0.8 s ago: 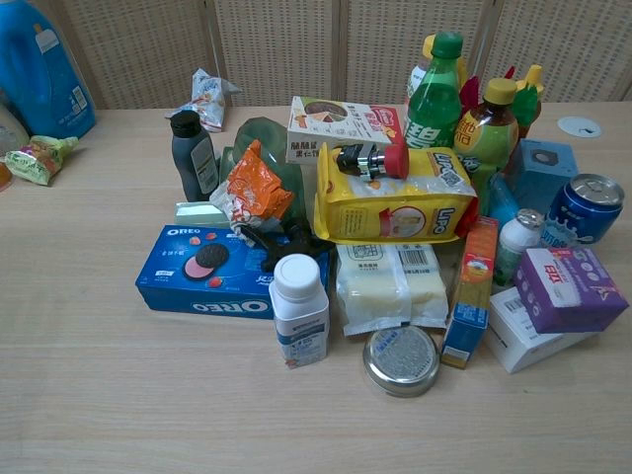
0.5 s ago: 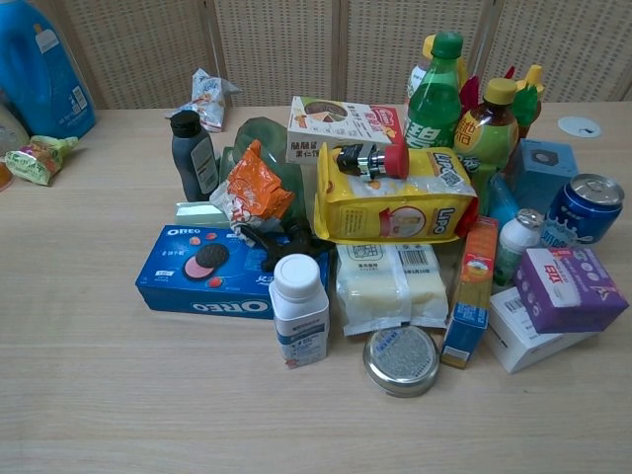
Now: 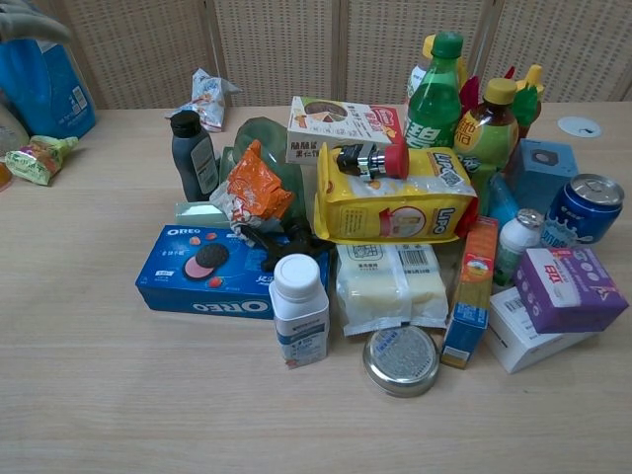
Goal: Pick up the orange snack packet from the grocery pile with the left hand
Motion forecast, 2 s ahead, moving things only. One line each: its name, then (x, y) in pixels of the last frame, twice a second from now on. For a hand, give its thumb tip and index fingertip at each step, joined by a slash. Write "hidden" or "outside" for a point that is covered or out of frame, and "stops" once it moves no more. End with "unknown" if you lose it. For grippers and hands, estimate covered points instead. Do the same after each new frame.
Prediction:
orange snack packet: (252, 193) (252, 193) (252, 193) (233, 200) (207, 160)
left robot hand: (0, 114)/(71, 38) (127, 193)/(229, 113) (184, 211)/(284, 149) (196, 211)/(254, 173) (175, 158)/(192, 129)

